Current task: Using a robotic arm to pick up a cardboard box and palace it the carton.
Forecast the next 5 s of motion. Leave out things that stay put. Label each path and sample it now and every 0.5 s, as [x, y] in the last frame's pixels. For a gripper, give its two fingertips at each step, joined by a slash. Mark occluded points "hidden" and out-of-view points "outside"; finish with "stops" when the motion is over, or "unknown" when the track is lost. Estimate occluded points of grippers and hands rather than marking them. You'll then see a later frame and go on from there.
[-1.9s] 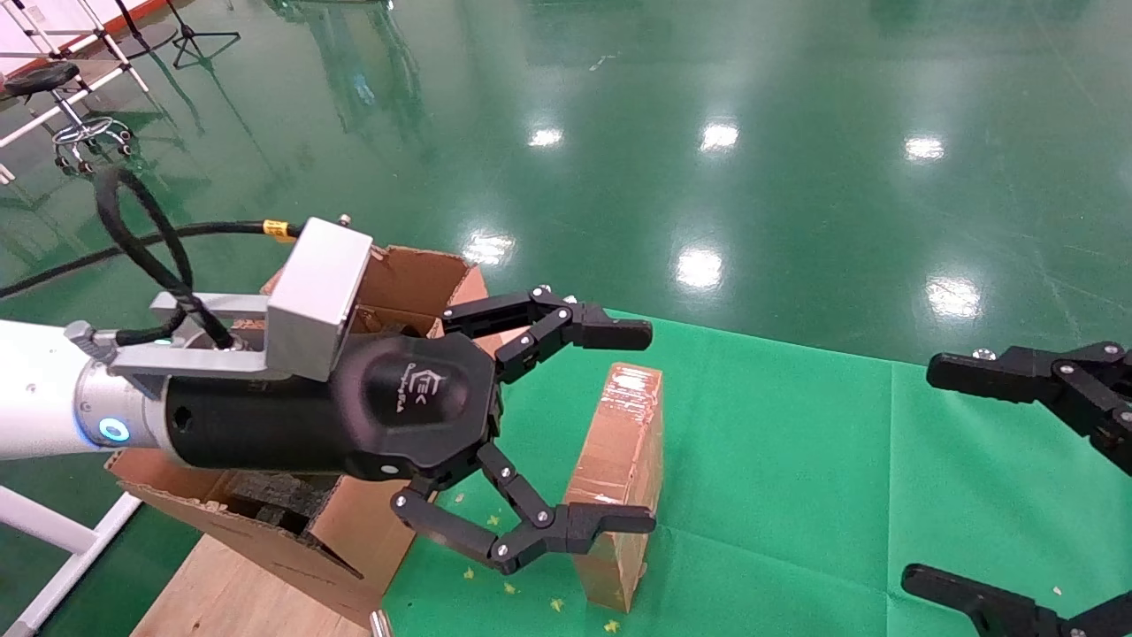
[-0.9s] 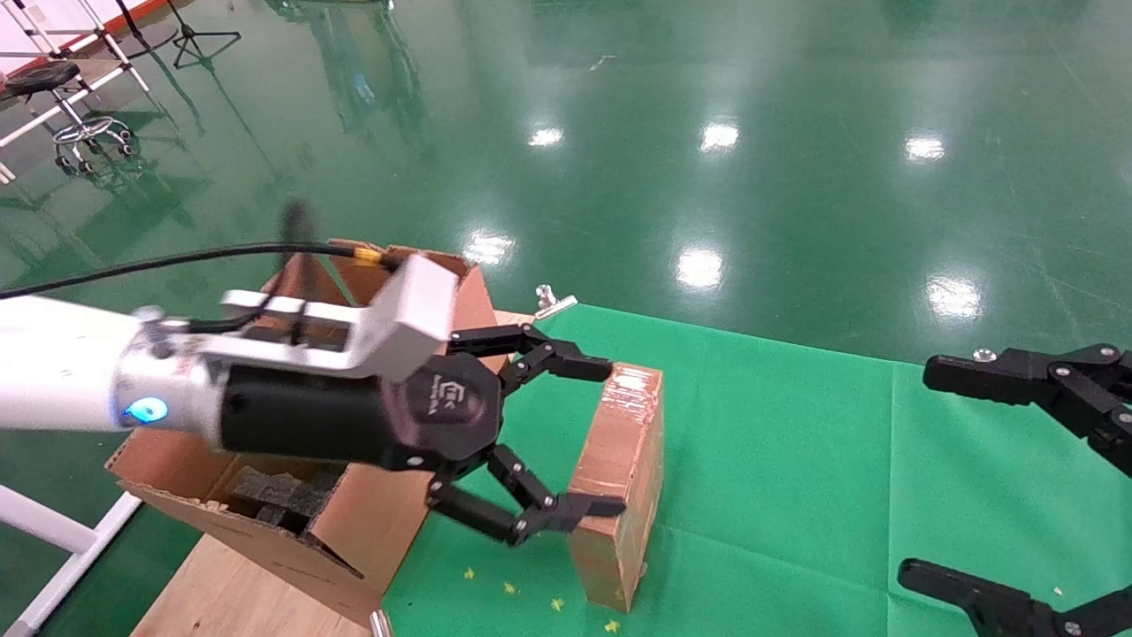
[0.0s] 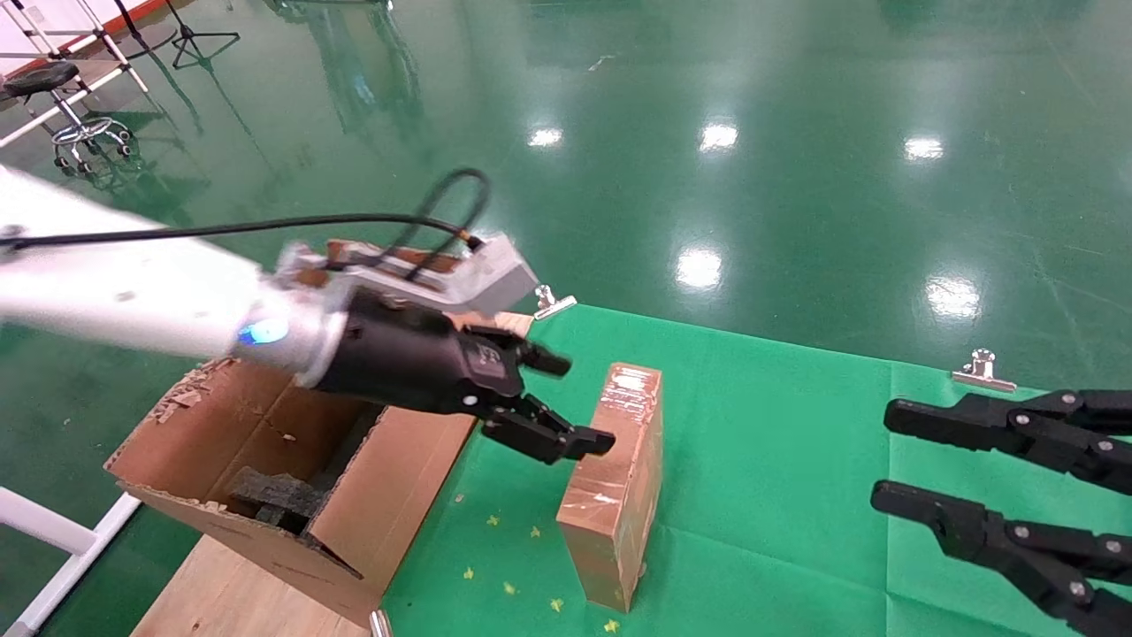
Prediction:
small taped cardboard box: [615, 487] [615, 487] [615, 487] [615, 487] [615, 487] [613, 481] [521, 322] [379, 172] [281, 323] [265, 386] [268, 399]
robot's left gripper: [594, 452]/[571, 381] [643, 441]/[601, 388] [658, 467]/[614, 410] [651, 470]/[610, 412] [651, 471]/[613, 415] [648, 466]/[621, 427] [593, 356]/[580, 341] [390, 175]/[378, 166] [291, 293]/[279, 286] [260, 352]/[250, 346] [261, 385]/[251, 379]
robot's right gripper: [1037, 578]/[1050, 477] [1030, 535]/[1034, 509] [1031, 527]/[1032, 516] [1031, 526]/[1032, 516] [1031, 536]/[1035, 507] [1038, 578]/[1051, 477] [1064, 633]/[1083, 448] outside/[1099, 440] stops

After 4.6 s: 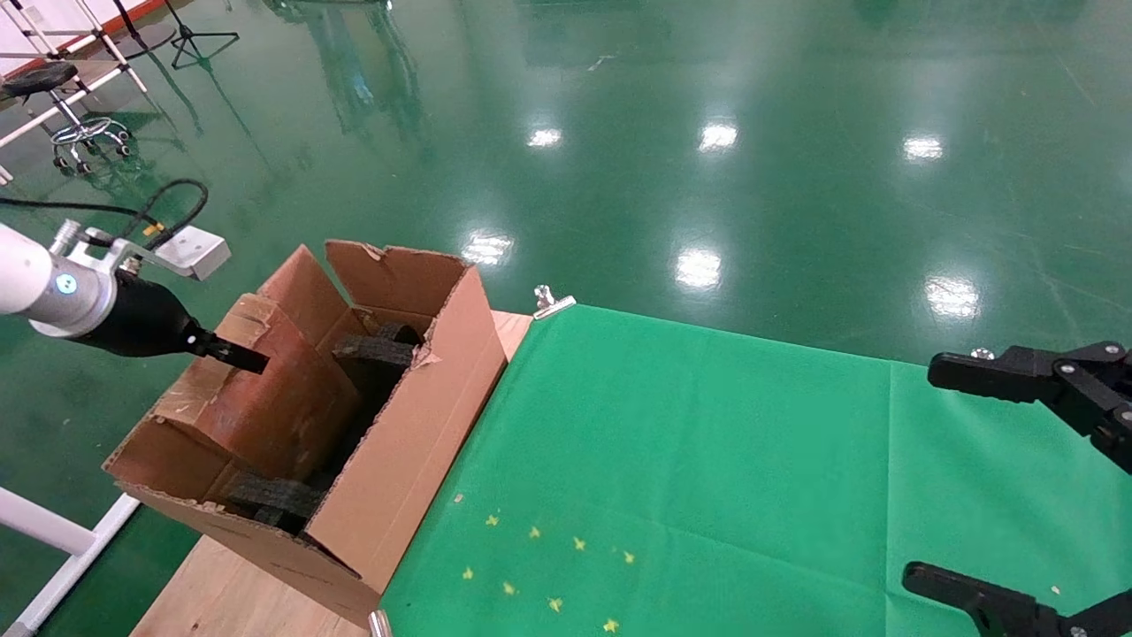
small taped cardboard box: [264, 393] [269, 400] [274, 408] [311, 434] [331, 455] [331, 455] [331, 455] [331, 455] [331, 455] [331, 455] hidden
robot's left gripper: [257, 360]/[247, 354] [263, 389]/[253, 383] [264, 393]/[252, 385] [273, 390]/[245, 373] [322, 321]/[284, 291] [344, 300]/[303, 263] [433, 317]/[402, 273] [523, 348]/[500, 289] [589, 401]/[577, 314] [621, 503]/[625, 360] [620, 549]/[632, 380]

